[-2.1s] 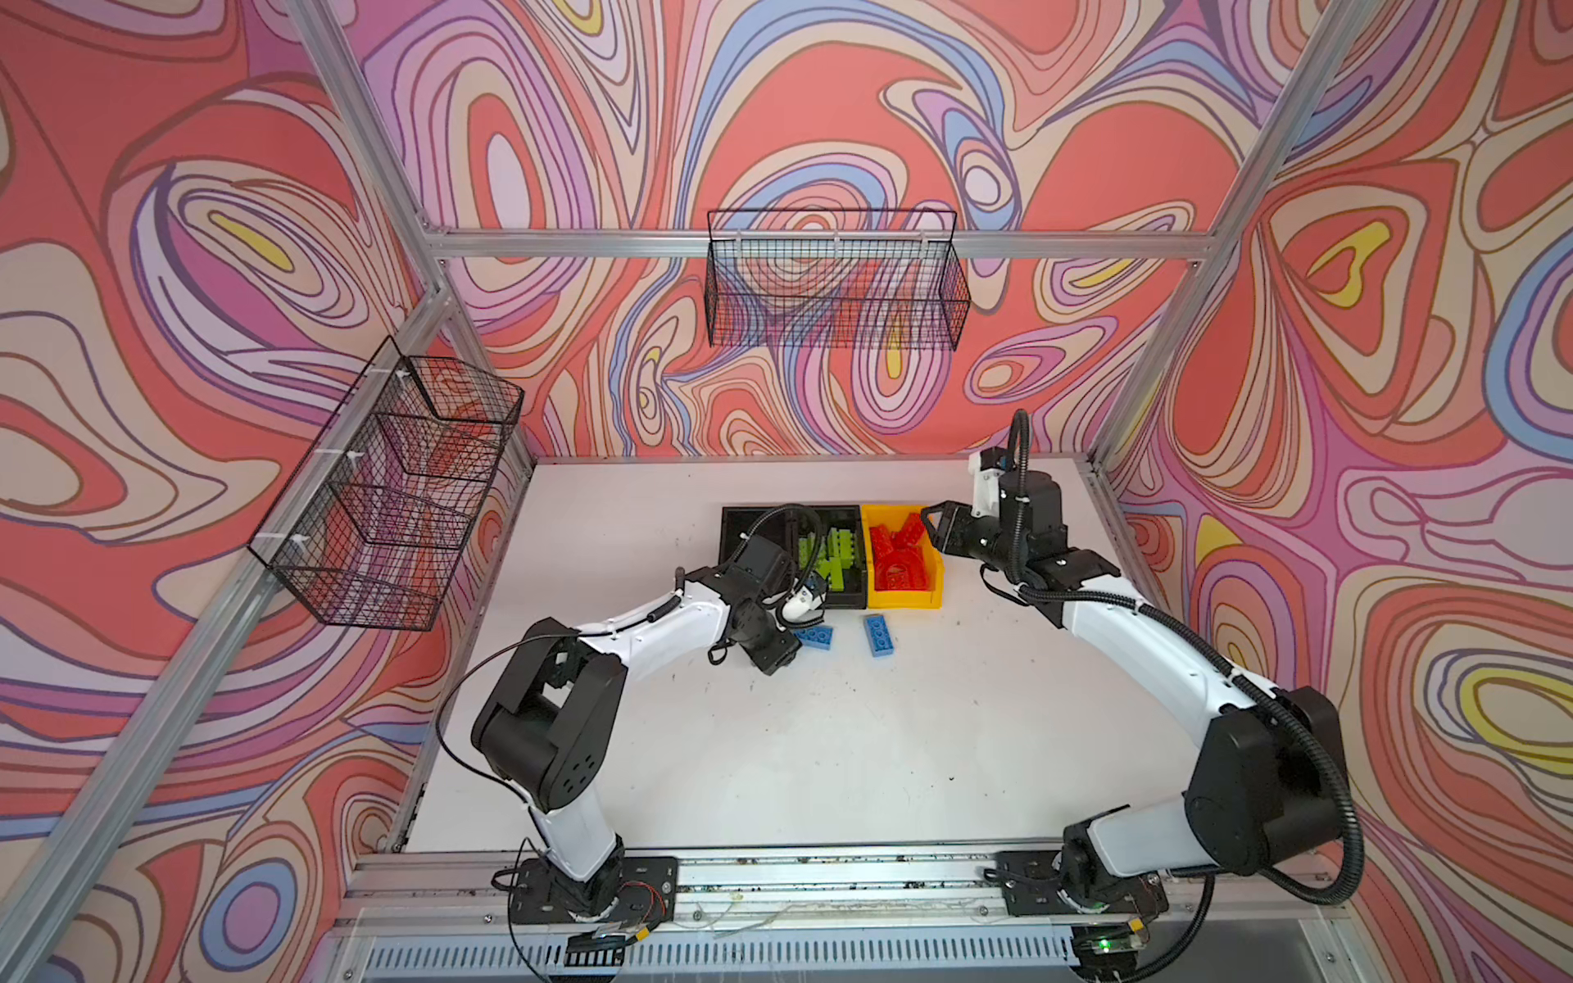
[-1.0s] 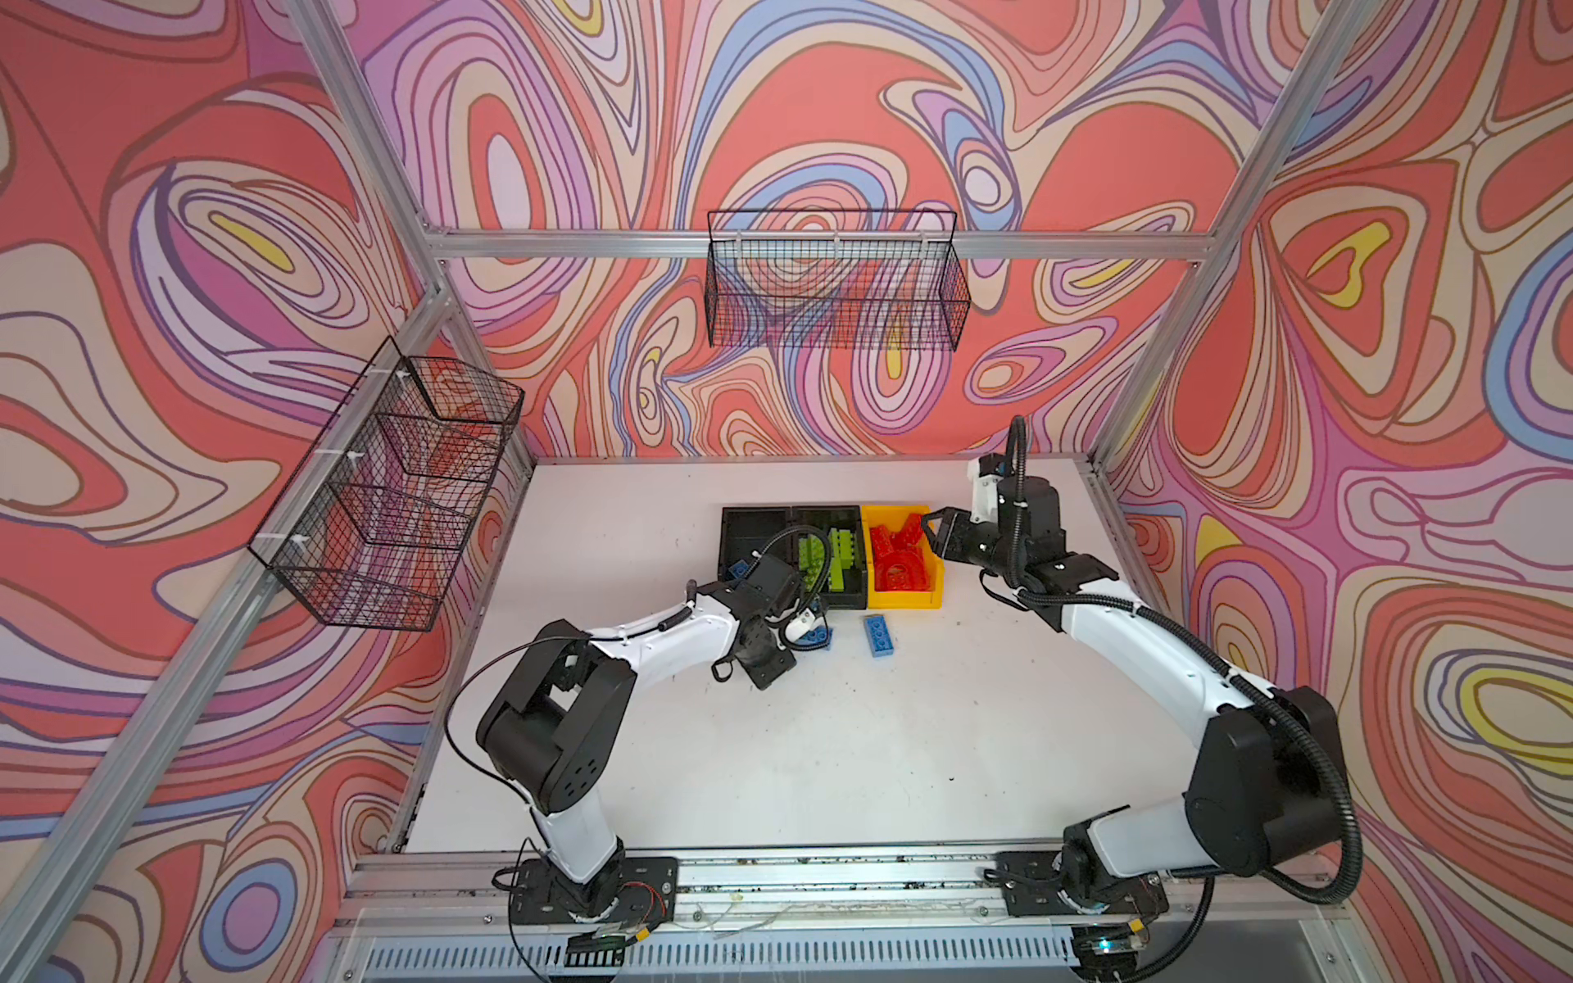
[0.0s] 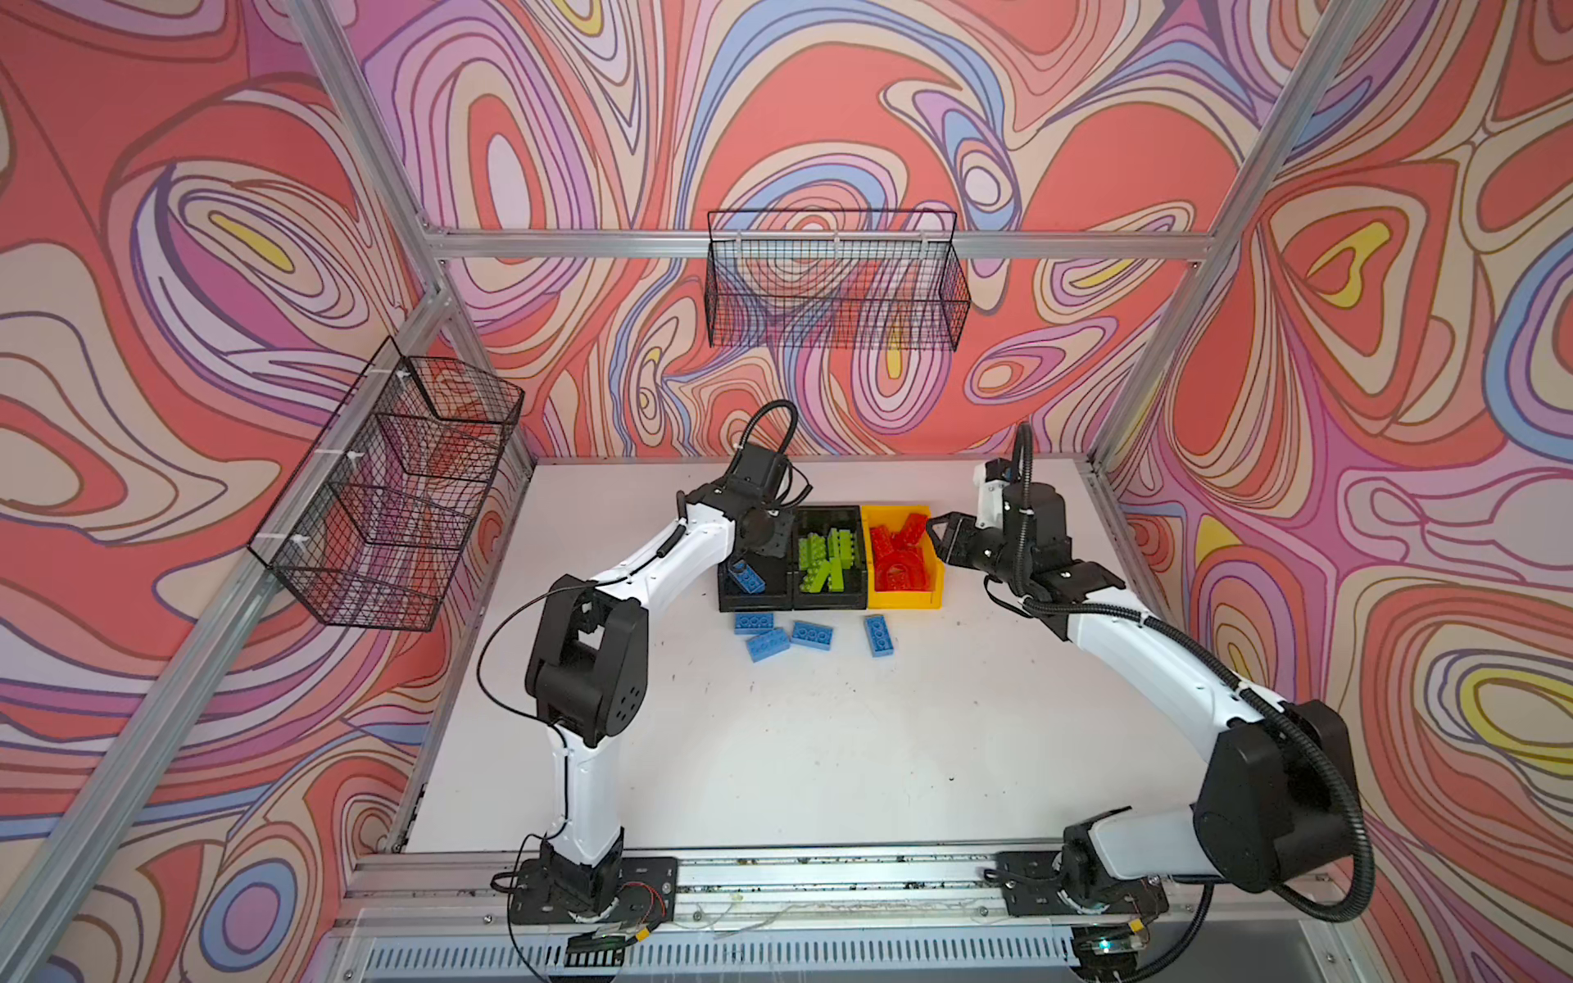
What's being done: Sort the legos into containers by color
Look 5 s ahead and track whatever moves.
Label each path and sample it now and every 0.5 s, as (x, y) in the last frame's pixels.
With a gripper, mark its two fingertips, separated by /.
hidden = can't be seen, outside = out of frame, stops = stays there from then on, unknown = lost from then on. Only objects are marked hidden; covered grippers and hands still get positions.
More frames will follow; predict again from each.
blue lego brick: (877, 634) (877, 634) (877, 634) (877, 634) (877, 634) hidden (780, 521) (749, 532) (741, 541) stops
robot's left gripper: (763, 530)/(775, 534) (759, 533)/(779, 536) (739, 530)/(772, 541) (691, 553)/(729, 565) (676, 561)/(715, 569) (678, 579)/(715, 588) (684, 599)/(720, 606) (696, 612)/(728, 619) (735, 620)/(770, 636) (761, 624)/(792, 646) (763, 632)/(789, 652)
robot's right gripper: (928, 523)/(947, 528) (930, 527)/(949, 532) (909, 557)/(936, 558) (870, 624)/(905, 618) (871, 638)/(894, 633) (850, 575)/(867, 572) (761, 525)/(774, 522) (735, 530)/(757, 526) (770, 506)/(794, 503) (874, 505)/(901, 507) (905, 507)/(930, 510)

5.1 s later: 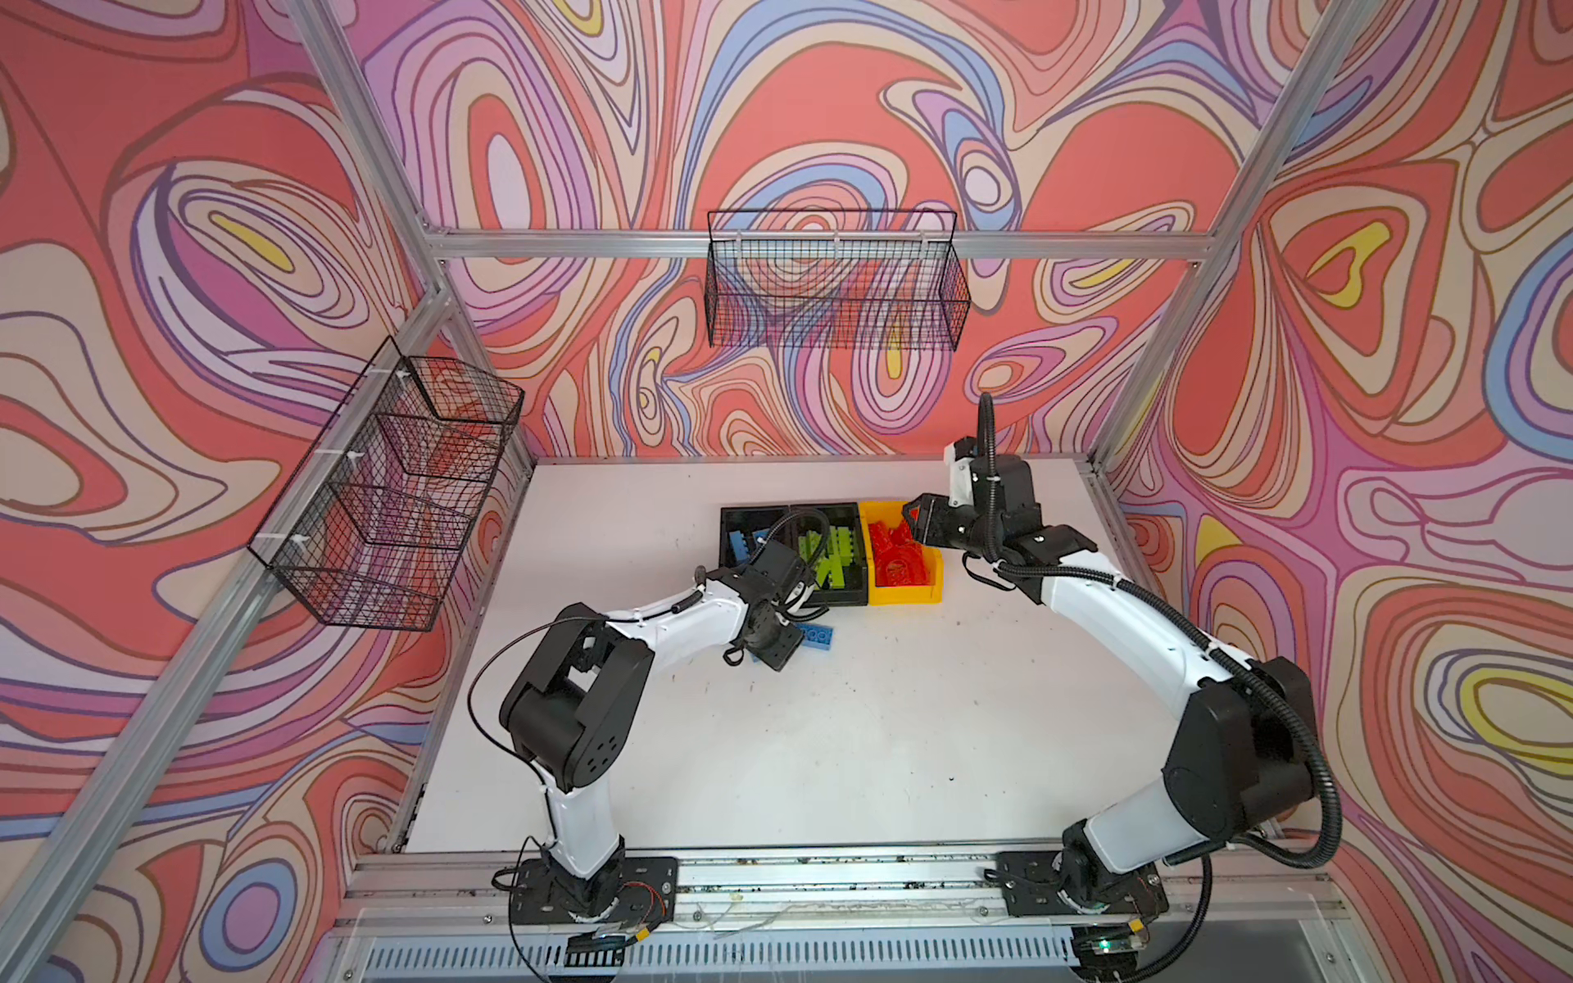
robot's left gripper: (761, 634)/(788, 654) (753, 637)/(779, 656) (759, 639)/(774, 649) (742, 529)/(759, 534) (743, 530)/(762, 531) (737, 519)/(770, 520) (678, 542)/(715, 544) (665, 577)/(702, 579) stops
robot's right gripper: (904, 509)/(930, 513) (904, 510)/(929, 514) (905, 513)/(930, 517) (898, 540)/(921, 543) (876, 542)/(899, 545) (832, 580)/(858, 574) (808, 636)/(836, 613) (794, 644)/(818, 619) (801, 648)/(812, 636) (773, 577)/(786, 568) (768, 522)/(784, 518)

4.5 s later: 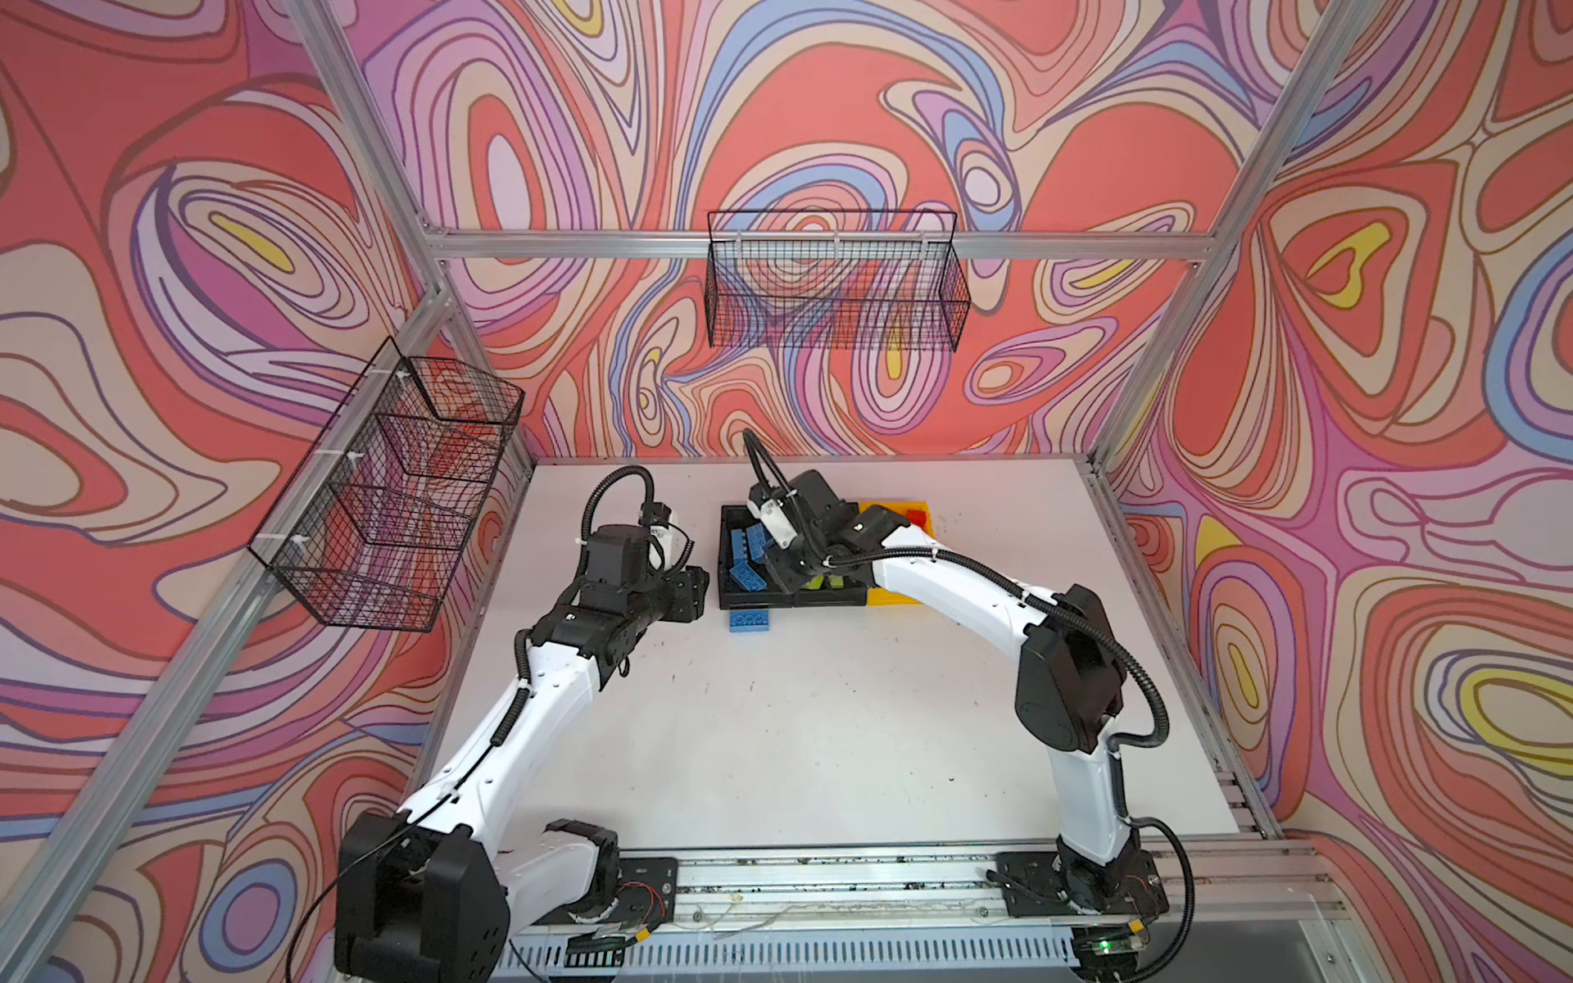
robot's left gripper: (671, 575)/(707, 577) (677, 575)/(712, 578) (681, 577)/(716, 580) (722, 581)/(757, 599) (740, 601)/(769, 630) (749, 596)/(773, 627) (750, 598)/(768, 628) (742, 616)/(761, 645) (754, 614)/(764, 629) (751, 623)/(757, 631) (751, 600)/(757, 609)
robot's right gripper: (770, 565)/(783, 556) (768, 525)/(783, 521) (764, 522)/(789, 517) (793, 510)/(820, 506) (859, 513)/(888, 511) (884, 515)/(913, 516) stops

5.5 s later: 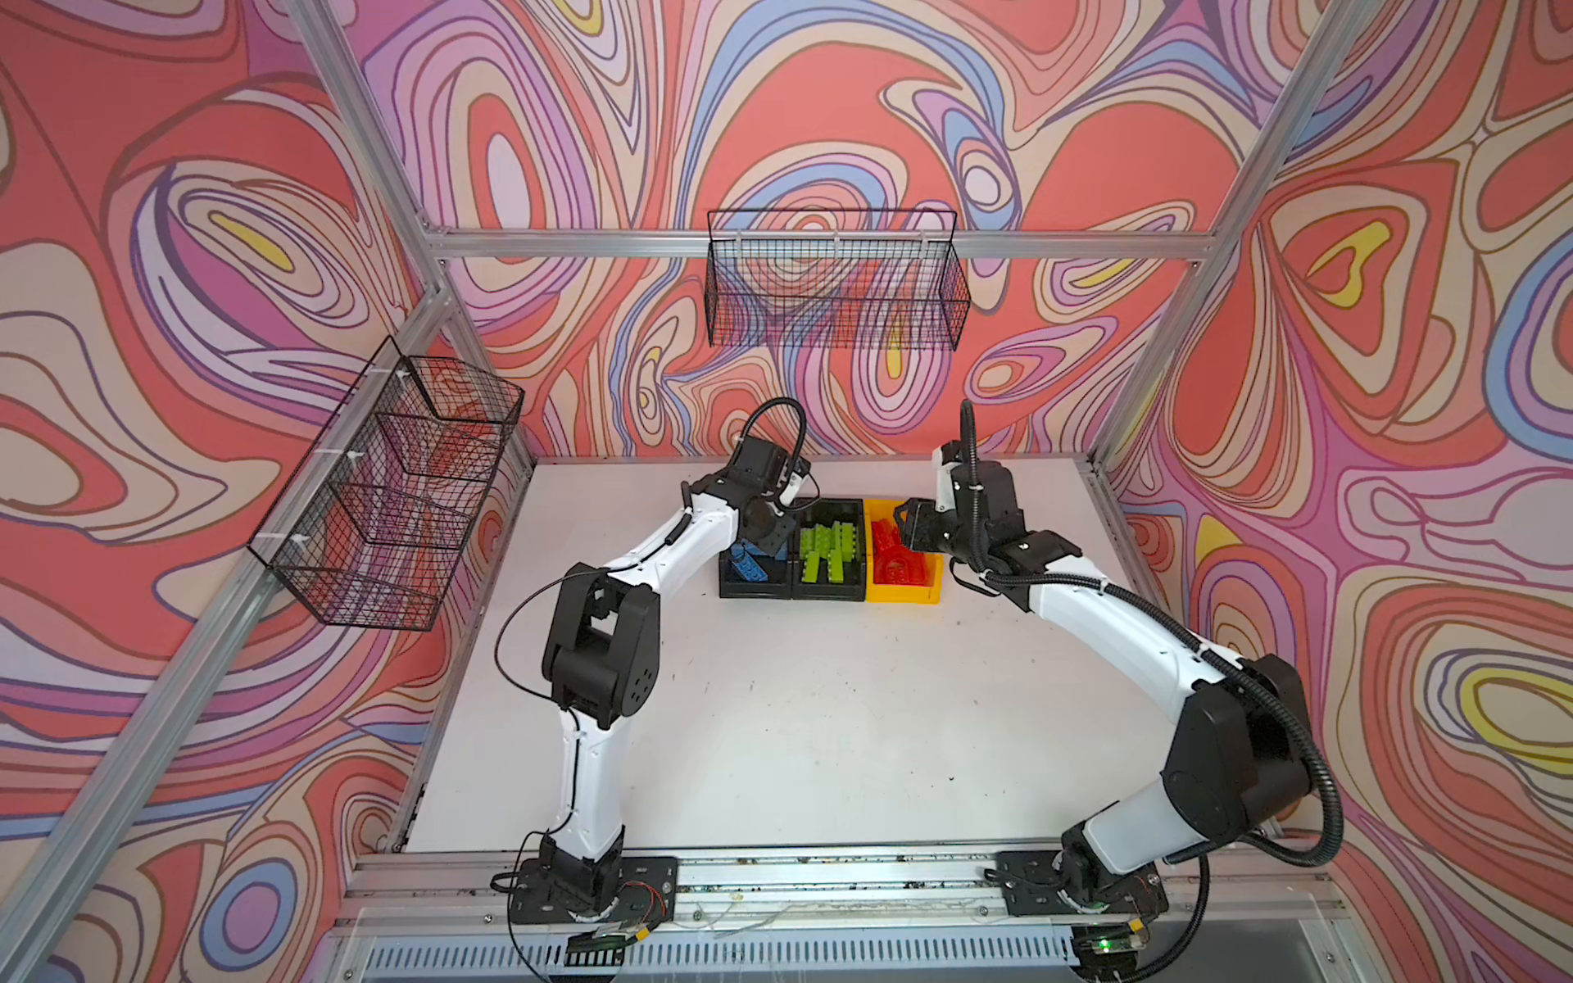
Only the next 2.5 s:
robot's left gripper: (767, 524)/(778, 531) (749, 513)/(781, 529) (616, 545)/(663, 541) (588, 576)/(636, 568) (585, 600)/(634, 592) (587, 597)/(645, 591)
robot's right gripper: (896, 512)/(923, 515) (899, 510)/(927, 513) (978, 529)/(1016, 538) (1018, 564)/(1058, 577) (1014, 570)/(1052, 579) (998, 569)/(1037, 573)

